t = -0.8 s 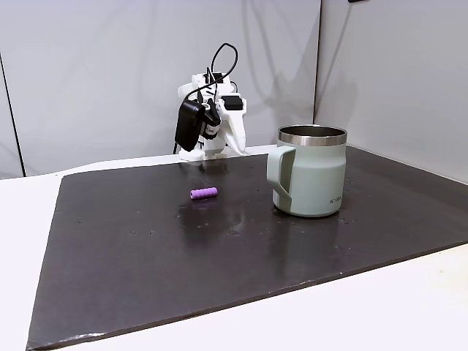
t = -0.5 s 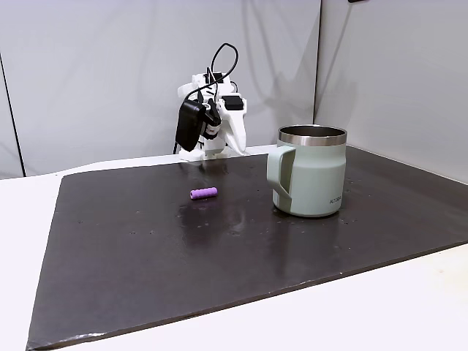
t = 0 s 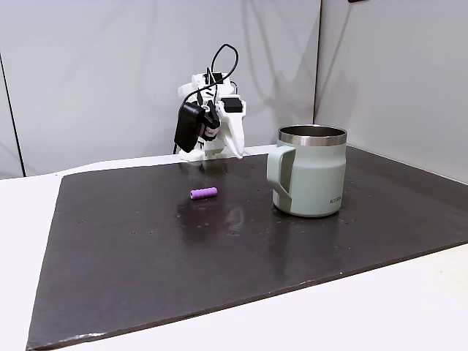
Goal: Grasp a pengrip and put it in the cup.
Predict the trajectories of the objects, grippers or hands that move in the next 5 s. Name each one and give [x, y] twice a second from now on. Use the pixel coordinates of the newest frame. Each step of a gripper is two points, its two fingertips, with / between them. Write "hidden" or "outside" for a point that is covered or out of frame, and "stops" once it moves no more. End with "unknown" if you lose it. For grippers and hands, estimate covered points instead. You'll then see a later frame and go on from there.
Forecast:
purple pen grip: [203, 193] [203, 193] [203, 193] [203, 193] [203, 193] [203, 193] [203, 193] [197, 188] [249, 131] [291, 86] [314, 97]
white robot gripper: [241, 158]/[238, 156] [238, 158]/[235, 155] [235, 157]/[233, 155] [226, 166]/[223, 164] [219, 173]/[214, 171] [216, 175]/[205, 175] [209, 192]/[201, 189] [200, 190]/[196, 186] [251, 131]/[246, 128] [293, 85]/[288, 83] [317, 96]/[311, 94]

